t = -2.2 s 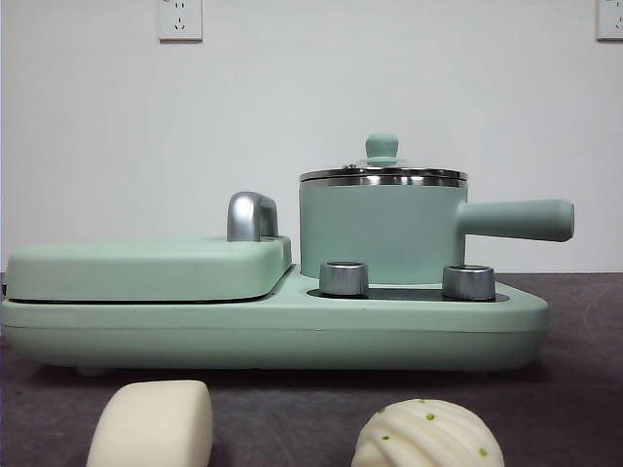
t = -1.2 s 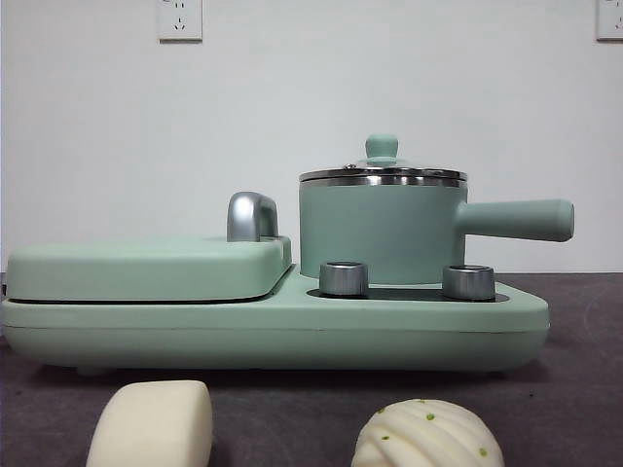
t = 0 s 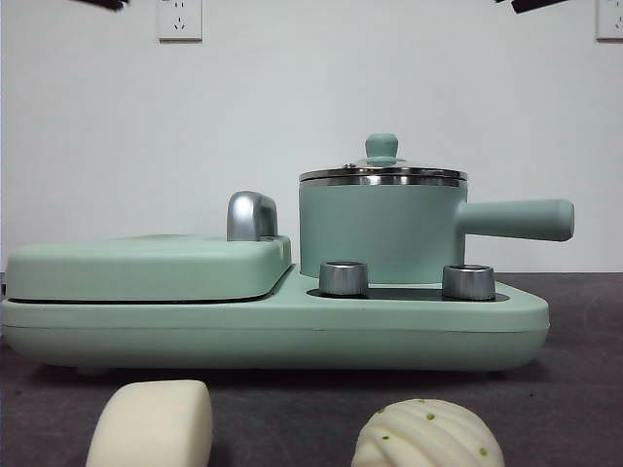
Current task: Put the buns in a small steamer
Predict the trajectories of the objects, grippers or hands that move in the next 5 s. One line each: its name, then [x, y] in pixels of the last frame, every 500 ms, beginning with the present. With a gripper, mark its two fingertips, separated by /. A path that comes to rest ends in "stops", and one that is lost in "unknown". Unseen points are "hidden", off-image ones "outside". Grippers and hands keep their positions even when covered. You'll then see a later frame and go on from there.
glass pot lid with green knob: [383, 165] [383, 165] [383, 165] [383, 165] [383, 165] [383, 165] [384, 165] [377, 133] [327, 78] [221, 57] [114, 50]
left gripper: [128, 1]/[122, 8] [161, 24]/[155, 27] [286, 43]/[257, 62] [383, 90]/[338, 111] [414, 136]/[363, 146] [415, 150]/[370, 155] [409, 152]/[375, 155] [403, 114]/[367, 118] [353, 51]/[317, 56] [254, 25]/[218, 32] [153, 21]/[116, 29]
right gripper: [496, 1]/[515, 10] [489, 1]/[519, 14] [491, 1]/[521, 16] [491, 1]/[521, 16] [493, 3]/[524, 17] [494, 4]/[526, 18] [494, 5]/[526, 18] [494, 5]/[526, 18] [492, 6]/[525, 20] [431, 3]/[460, 23] [319, 36]/[350, 61]

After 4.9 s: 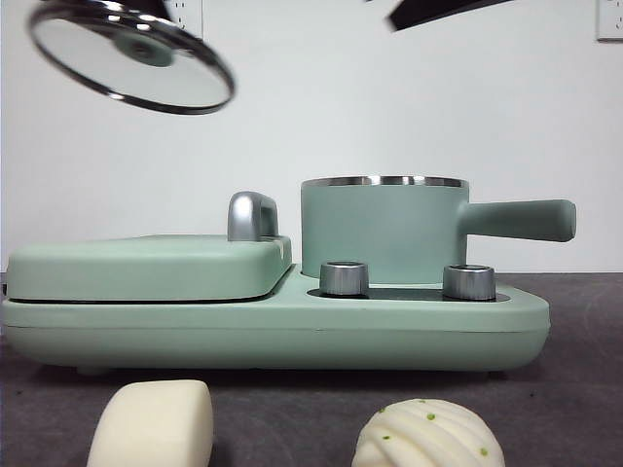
glass pot lid with green knob: [133, 54] [66, 43] [62, 36] stops
plain white rectangular bun: [150, 438] [150, 438] [150, 438] [150, 438] [163, 428] [264, 153] [375, 62] [380, 121] [366, 172] hidden hidden
left gripper: [173, 21]/[136, 29] [105, 19]/[66, 27] stops
right gripper: [366, 0]/[391, 25] [205, 129]/[248, 150] [119, 406]/[190, 365] [115, 465]/[185, 436] [127, 462]/[195, 413] [227, 132]/[316, 148] [341, 38]/[417, 60] [354, 110]/[414, 114] [341, 179]/[392, 177] [334, 198]/[385, 198] [327, 155]/[385, 163]

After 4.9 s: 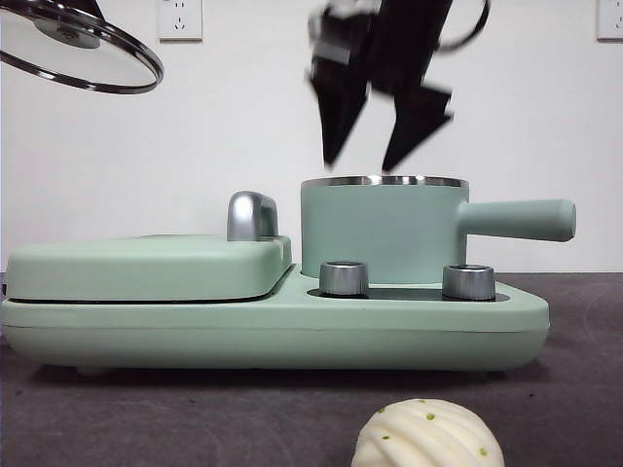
twisted bun with green specks: [428, 451] [428, 451] [428, 451] [428, 451] [428, 451] [428, 447] [427, 237] [451, 6] [430, 82] [413, 163] hidden
right gripper: [328, 165]/[386, 171] [321, 86]/[381, 107] [344, 95]/[406, 127] [392, 278]/[435, 265] [402, 426]/[453, 389] [416, 463]/[456, 438] [402, 258]/[478, 222] [423, 4]/[495, 4] [404, 84]/[463, 82] [390, 180]/[437, 174] [383, 212]/[426, 209]

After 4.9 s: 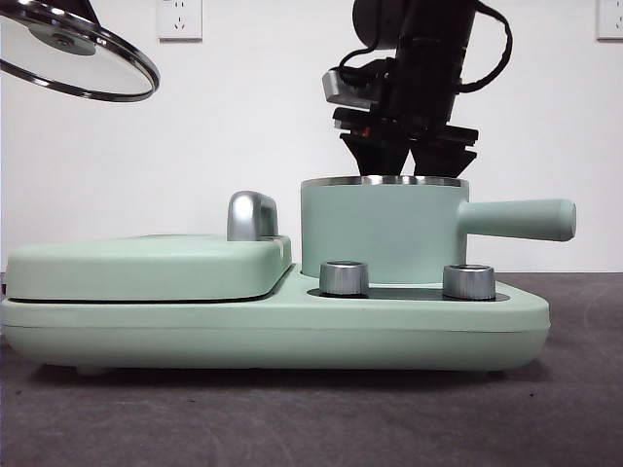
glass pot lid with green knob: [58, 45] [58, 45] [54, 49] [58, 50] [109, 51] [240, 77] [339, 113] [370, 141] [386, 156] [383, 163] [383, 165]
left gripper: [99, 24]/[59, 30] [99, 24]/[59, 30] [96, 28]/[56, 33] [99, 27]/[59, 33] [149, 21]/[111, 31] [274, 50]/[237, 57] [367, 90]/[331, 95] [395, 122]/[361, 126] [412, 140]/[378, 143] [409, 150]/[375, 153] [409, 153]/[375, 155]
right gripper: [389, 218]/[430, 214] [367, 193]/[415, 195] [402, 33]/[450, 34] [476, 60]/[533, 73] [567, 13]/[611, 31] [597, 3]/[621, 25] [610, 7]/[621, 32] [614, 12]/[621, 37] [617, 16]/[621, 41] [621, 22]/[621, 47] [621, 22]/[621, 48]

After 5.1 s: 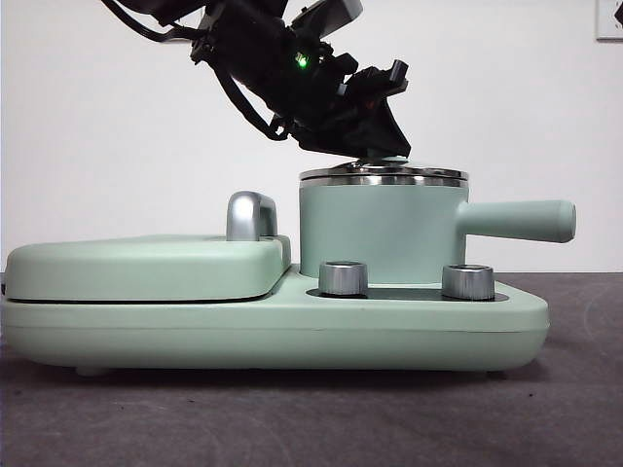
left gripper: [409, 153]/[375, 155] [403, 149]/[371, 154] [378, 100]/[335, 117] [286, 73]/[242, 101] [192, 121]/[143, 151] [139, 109]/[97, 141] [118, 106]/[110, 114] [112, 99]/[106, 107] outside outside outside
right gripper: [621, 22]/[621, 48] [621, 22]/[621, 48] [621, 22]/[621, 48] [614, 39]/[621, 68] [525, 74]/[583, 107] [478, 78]/[526, 110] [500, 75]/[512, 85] [496, 68]/[505, 78] stops

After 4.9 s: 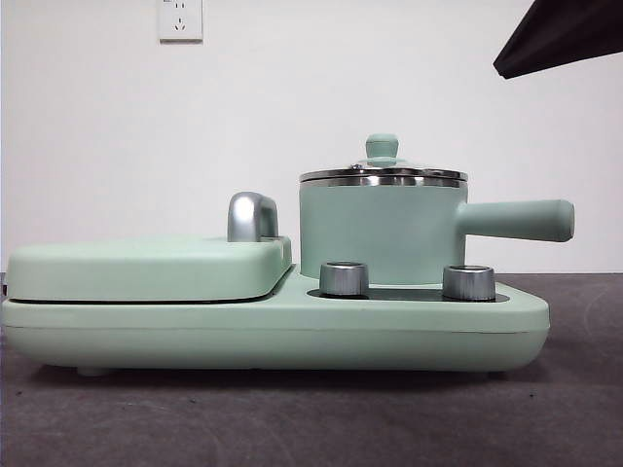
right gripper: [495, 67]/[504, 77] [496, 67]/[505, 76] [509, 40]/[518, 50] outside outside outside outside outside outside outside outside

